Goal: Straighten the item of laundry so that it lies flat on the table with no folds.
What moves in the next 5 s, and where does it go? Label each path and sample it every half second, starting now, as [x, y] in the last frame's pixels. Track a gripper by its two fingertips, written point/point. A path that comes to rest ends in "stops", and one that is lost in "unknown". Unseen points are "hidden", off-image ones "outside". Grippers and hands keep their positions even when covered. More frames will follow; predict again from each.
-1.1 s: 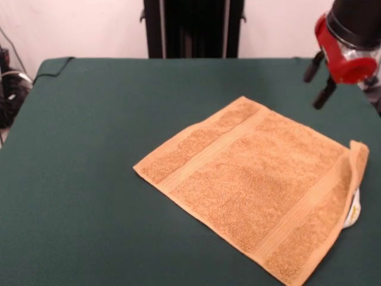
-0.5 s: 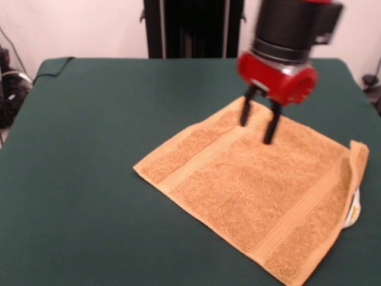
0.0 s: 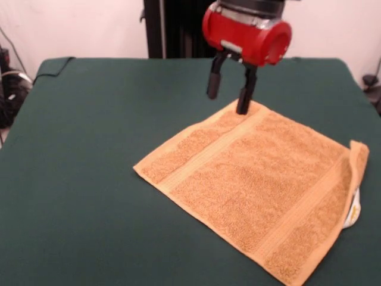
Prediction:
orange towel: [261, 182] [261, 182] [261, 182] [261, 182] [261, 182] [261, 182] [261, 182] [262, 182] [266, 184] [275, 188] [275, 188]
gripper: [237, 111]/[215, 99] [292, 114]/[266, 104] [321, 114]/[293, 105] [328, 119]/[300, 109] [319, 126]/[295, 114] [312, 130]/[289, 118] [307, 148]/[287, 136] [318, 156]/[298, 144] [355, 173]/[333, 161] [372, 186]/[349, 174] [363, 188]/[340, 175]

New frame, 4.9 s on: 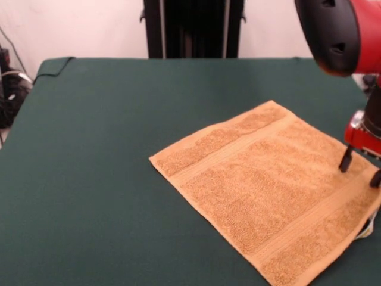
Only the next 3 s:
gripper: [367, 188]/[344, 175] [327, 185]/[303, 170] [253, 142]/[232, 126] [181, 94]/[162, 79] [175, 72]/[154, 58] [189, 74]/[166, 61] [201, 81]/[178, 68]

